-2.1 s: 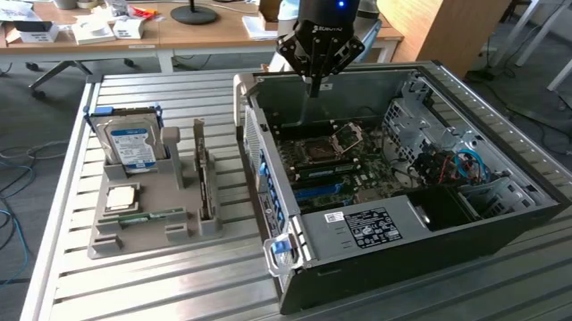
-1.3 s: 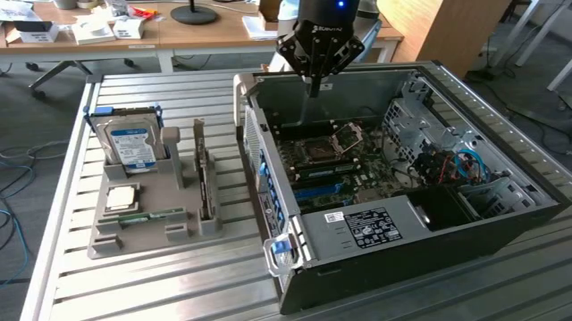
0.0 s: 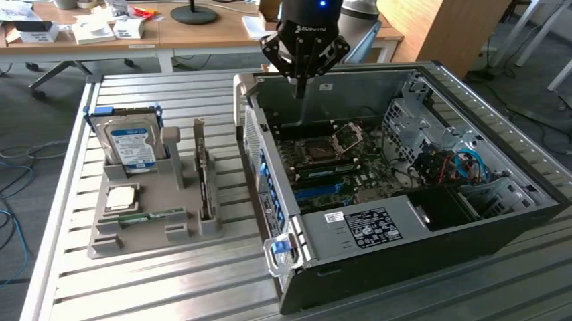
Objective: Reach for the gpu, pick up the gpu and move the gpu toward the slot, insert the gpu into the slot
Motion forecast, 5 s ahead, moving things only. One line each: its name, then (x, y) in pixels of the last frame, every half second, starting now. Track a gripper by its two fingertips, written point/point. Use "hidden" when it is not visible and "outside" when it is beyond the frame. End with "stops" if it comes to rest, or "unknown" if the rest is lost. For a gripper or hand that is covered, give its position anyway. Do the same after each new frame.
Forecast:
gripper: (298, 95)/(298, 95) (292, 96)/(292, 96) (286, 96)/(286, 96) (279, 97)/(279, 97) (272, 98)/(272, 98) (265, 98)/(264, 98) (257, 99)/(257, 99) (250, 100)/(249, 100) (243, 100)/(243, 100) (236, 101)/(236, 101) (228, 102)/(227, 102)

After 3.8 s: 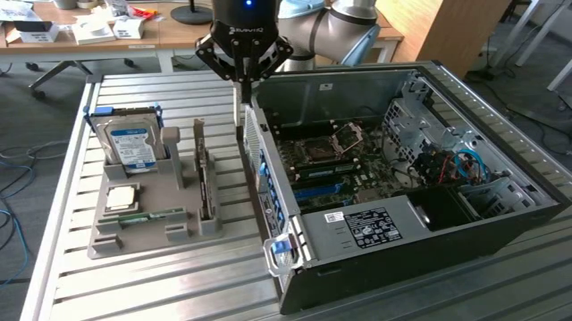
gripper: (246, 100)/(245, 100) (239, 101)/(239, 101) (231, 101)/(231, 101) (222, 102)/(222, 102) (213, 103)/(213, 103) (204, 104)/(204, 104) (197, 105)/(196, 105) (195, 105)/(195, 105) (196, 106)/(195, 106) (196, 110)/(195, 110) (196, 114)/(196, 114)

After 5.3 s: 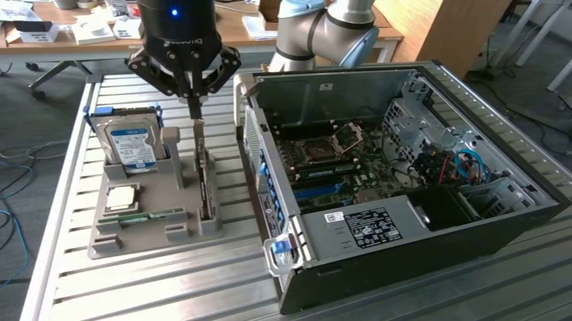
gripper: (196, 115)/(196, 116) (196, 116)/(196, 116) (196, 116)/(196, 116) (196, 116)/(196, 116) (202, 116)/(190, 117) (208, 115)/(183, 116) (210, 115)/(182, 117) (210, 119)/(183, 121) (211, 124)/(183, 126) (211, 128)/(184, 130) (211, 132)/(185, 134)

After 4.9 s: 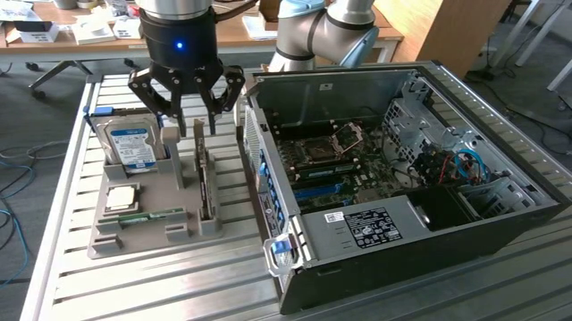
gripper: (211, 131)/(185, 133) (212, 135)/(186, 137) (212, 139)/(186, 141) (212, 143)/(187, 145) (213, 146)/(188, 148) (213, 150)/(188, 152) (214, 154)/(189, 156) (214, 158)/(190, 160) (214, 163)/(191, 165) (215, 166)/(191, 169) (215, 169)/(192, 171)

